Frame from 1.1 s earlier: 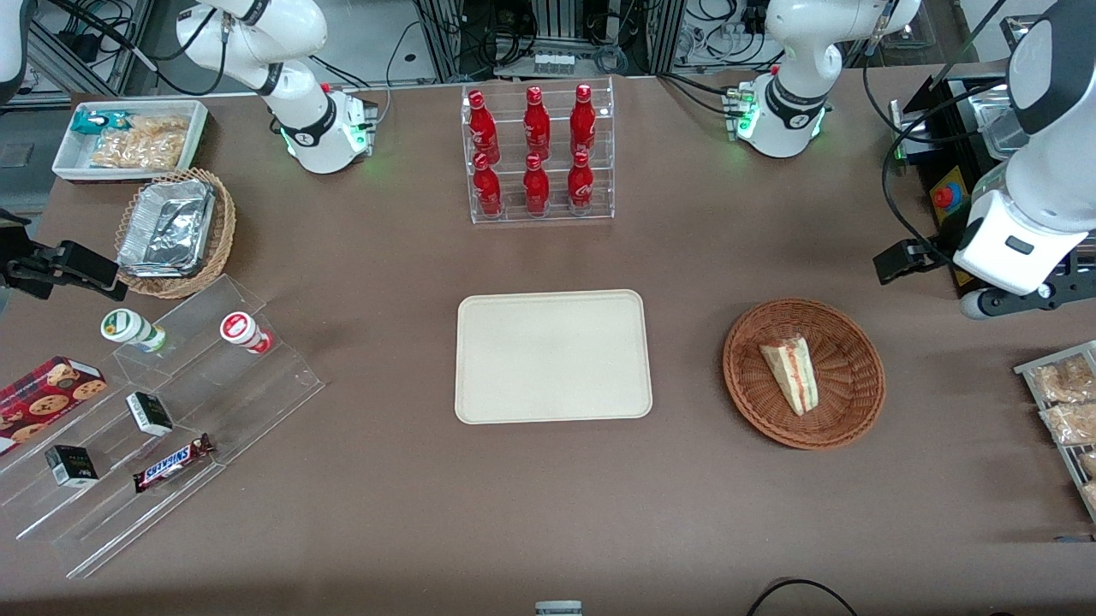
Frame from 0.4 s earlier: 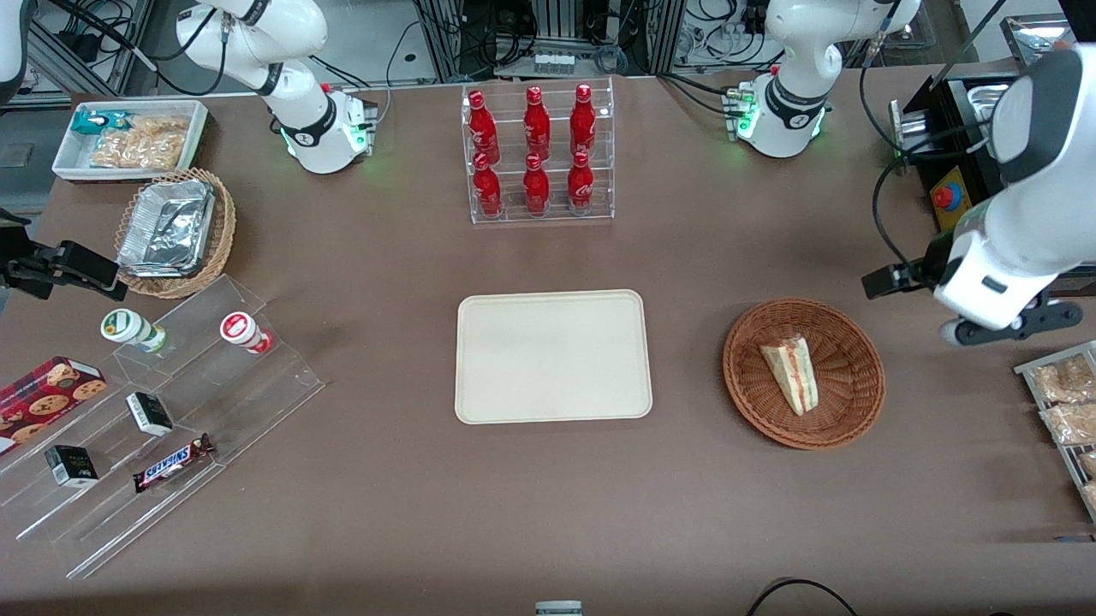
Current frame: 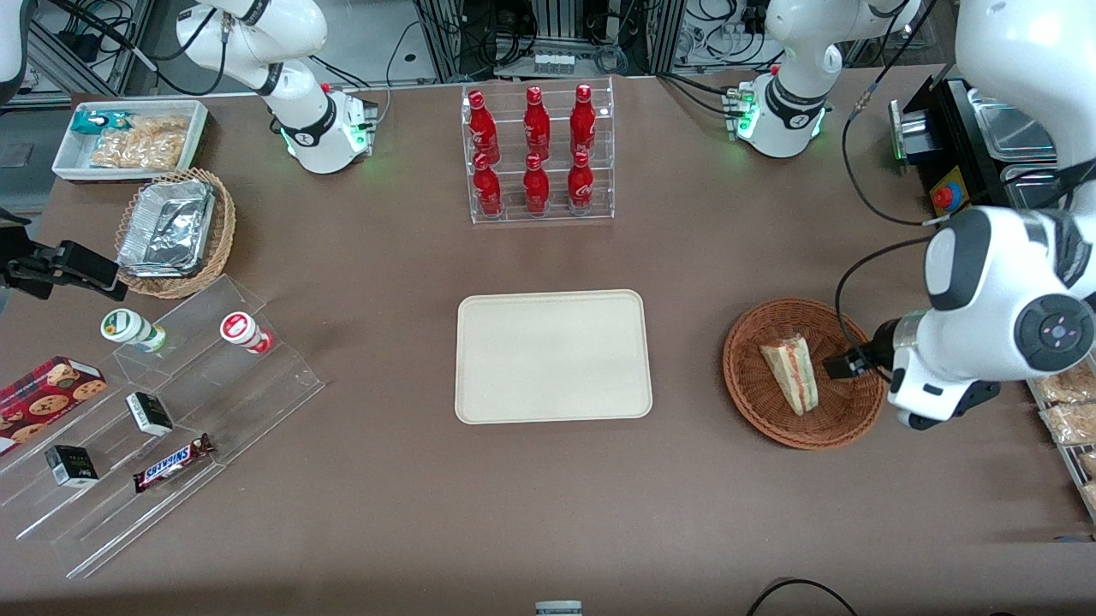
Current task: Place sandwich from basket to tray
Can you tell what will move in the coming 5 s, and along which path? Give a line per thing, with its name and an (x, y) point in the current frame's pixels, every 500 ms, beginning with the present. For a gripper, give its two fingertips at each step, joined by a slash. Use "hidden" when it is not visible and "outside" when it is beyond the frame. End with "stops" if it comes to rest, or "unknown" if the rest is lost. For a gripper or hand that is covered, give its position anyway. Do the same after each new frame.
wrapped triangular sandwich: (791, 373) (791, 373) (791, 373) (785, 378) (738, 390) (652, 385) hidden hidden (551, 373) stops
gripper: (831, 363)/(880, 339) (789, 394)/(827, 368) (769, 391)/(806, 367) (775, 384)/(792, 373) (747, 401)/(755, 397) (615, 372)/(623, 371) (553, 357)/(566, 354) (535, 366)/(579, 356) (605, 397)/(655, 381) (788, 367)/(848, 354) (869, 277)/(935, 268)

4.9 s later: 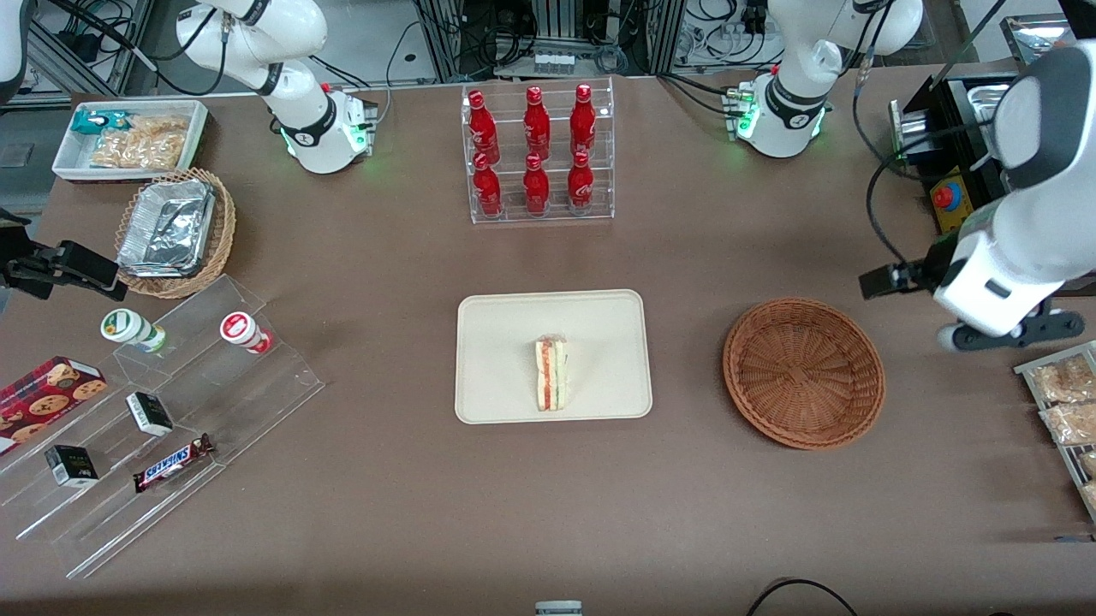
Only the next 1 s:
gripper: (867, 292)/(933, 282) (863, 259)/(929, 256) (867, 218)/(938, 213)

